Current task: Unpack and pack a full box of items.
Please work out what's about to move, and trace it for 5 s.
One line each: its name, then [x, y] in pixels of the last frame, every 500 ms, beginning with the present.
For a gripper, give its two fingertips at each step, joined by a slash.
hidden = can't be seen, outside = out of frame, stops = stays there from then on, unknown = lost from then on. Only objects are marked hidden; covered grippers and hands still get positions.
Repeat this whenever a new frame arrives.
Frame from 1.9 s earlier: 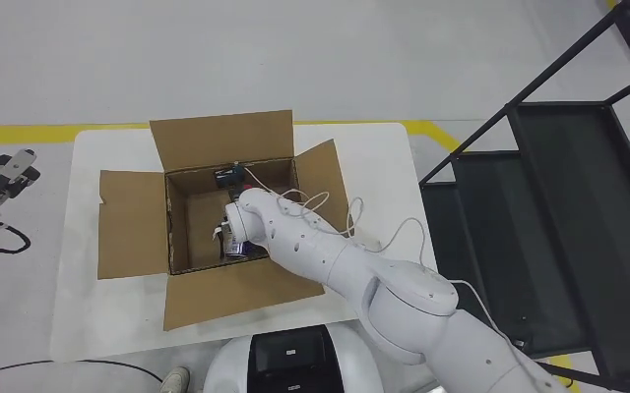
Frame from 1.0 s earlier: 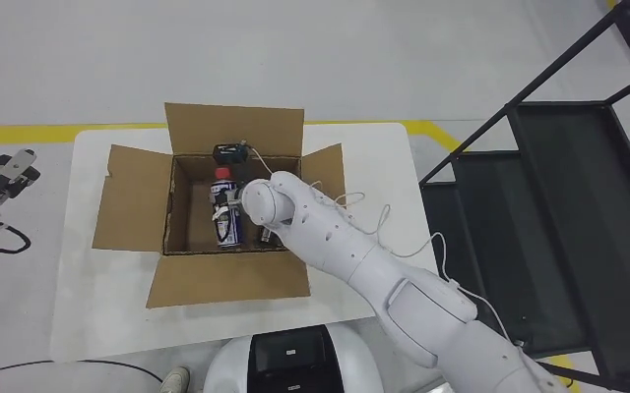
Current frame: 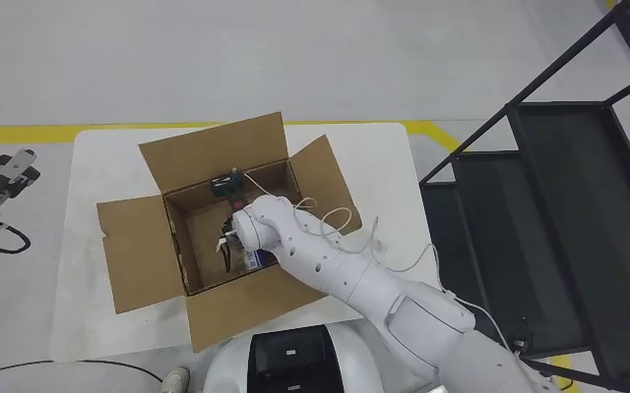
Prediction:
spray can with red cap: [247, 235] [241, 229] [234, 223] [247, 212] [287, 193] [328, 173] [359, 162] [389, 152] [414, 166] [426, 192] [410, 194]
robot's right gripper: [215, 233]/[265, 213] [217, 248]/[267, 227] [230, 240]/[256, 229] [213, 214]/[242, 204] [244, 179]/[272, 170] [311, 174]/[332, 166] [333, 179]/[346, 169] [340, 172]/[353, 165] [424, 158]/[441, 153] [410, 189]/[431, 184] [397, 191]/[419, 184]

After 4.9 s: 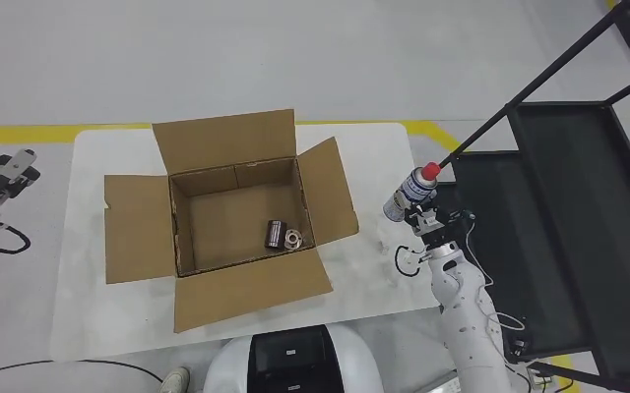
robot's right gripper: [397, 191]/[419, 184] [393, 197]/[414, 191] [393, 199]/[415, 193] [396, 186]/[418, 182] [395, 186]/[418, 183] [387, 193]/[425, 187] [381, 190]/[425, 181] [390, 178]/[437, 165] [384, 190]/[433, 167] [332, 198]/[364, 162] [311, 195]/[339, 168]

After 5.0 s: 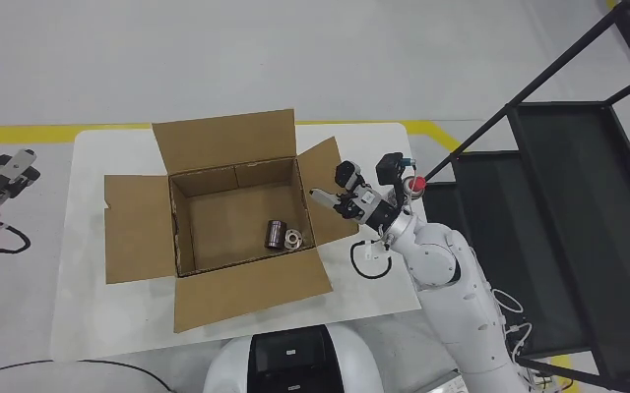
robot's right gripper: [311, 195]/[339, 168] [311, 195]/[339, 168] [311, 195]/[339, 168] [311, 195]/[339, 168] [311, 195]/[339, 168] [285, 198]/[316, 167] [252, 245]/[287, 206] [252, 246]/[286, 207] [228, 252]/[274, 220] [238, 244]/[287, 219] [240, 242]/[289, 222]

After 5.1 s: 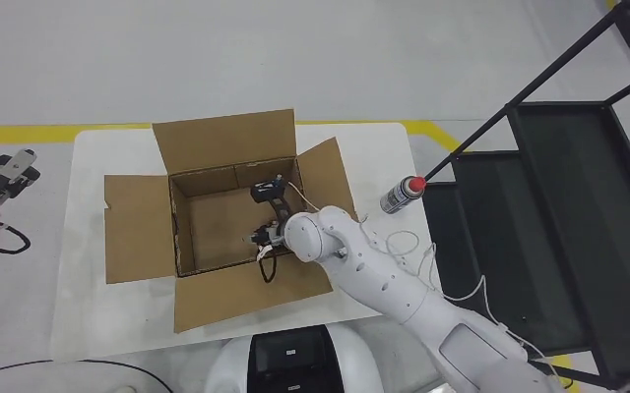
shiny metal cylinder: hidden hidden hidden hidden hidden hidden hidden hidden [243, 211] [262, 179] [289, 176]
robot's right gripper: [241, 241]/[291, 225] [244, 238]/[294, 229] [238, 236]/[288, 230] [231, 235]/[281, 222] [224, 229]/[277, 209] [231, 242]/[282, 226] [233, 243]/[279, 231] [244, 242]/[263, 236] [222, 211]/[242, 206] [246, 164]/[263, 165] [281, 158]/[291, 162]

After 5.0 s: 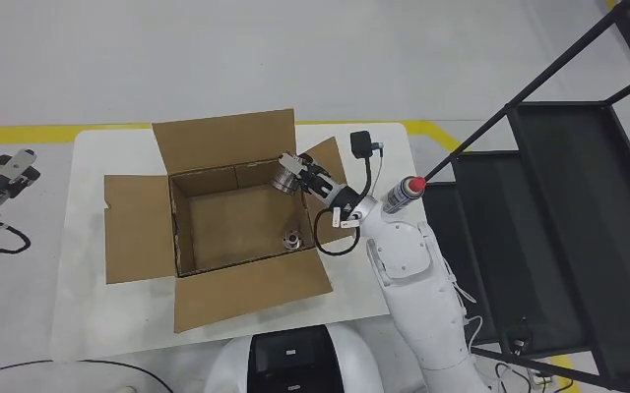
shiny metal cylinder: [289, 176] [295, 170] [362, 155] [408, 148] [414, 155] [428, 181] [433, 217] [429, 221] [421, 232] [415, 239] [415, 239]
robot's right gripper: [281, 158]/[291, 162] [281, 158]/[291, 162] [374, 122]/[369, 132] [421, 131]/[411, 140] [421, 131]/[411, 140] [445, 163]/[432, 167] [434, 205]/[430, 206] [428, 209]/[426, 209] [412, 233]/[419, 226] stops

